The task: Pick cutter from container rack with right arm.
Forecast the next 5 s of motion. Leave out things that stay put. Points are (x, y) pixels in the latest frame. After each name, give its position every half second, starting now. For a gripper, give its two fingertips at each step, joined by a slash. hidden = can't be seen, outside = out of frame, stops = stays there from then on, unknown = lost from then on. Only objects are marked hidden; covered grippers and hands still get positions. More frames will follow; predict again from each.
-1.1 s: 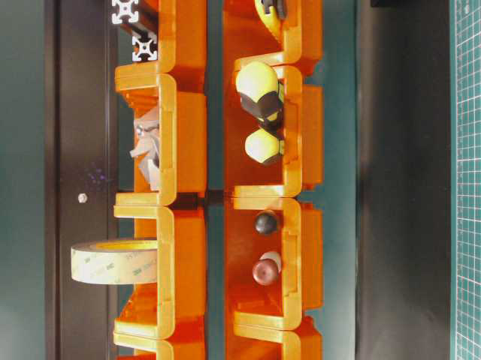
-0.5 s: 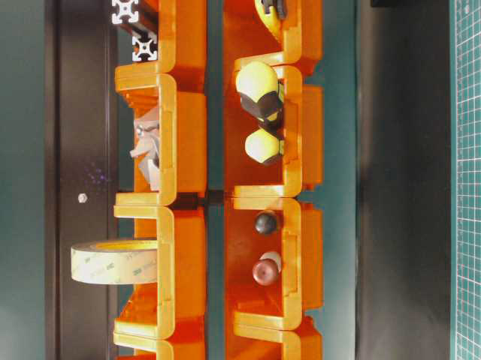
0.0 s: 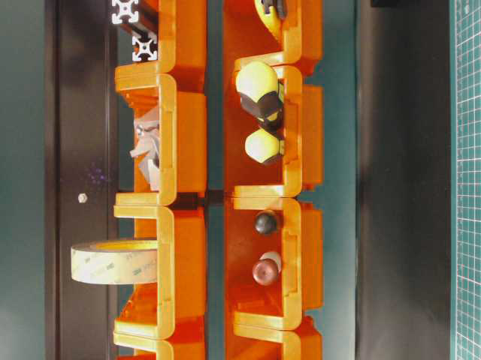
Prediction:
yellow utility cutter: (271, 15) (271, 15) (271, 15) (271, 15) (271, 15) (271, 16) (234, 4) (187, 2) (261, 83) (343, 171) (426, 258)
black two-finger gripper: outside outside outside outside (253, 11)/(301, 1) (261, 12)/(286, 7) outside outside outside outside (392, 270)/(425, 265)

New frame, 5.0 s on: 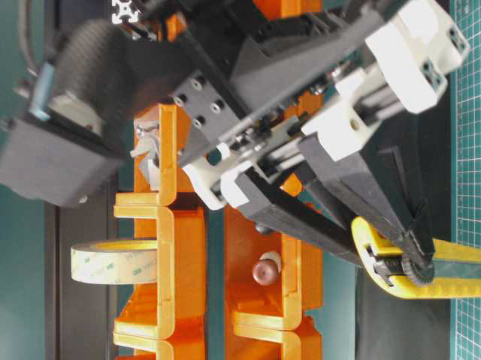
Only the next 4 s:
yellow utility cutter: (432, 265) (452, 247) (466, 225) hidden hidden hidden hidden hidden hidden
black two-finger gripper: (392, 270)/(425, 265) (441, 257)/(463, 257) (477, 226)/(479, 219) (479, 187)/(479, 167) (460, 145)/(468, 113) (341, 86)/(395, 56) outside outside outside

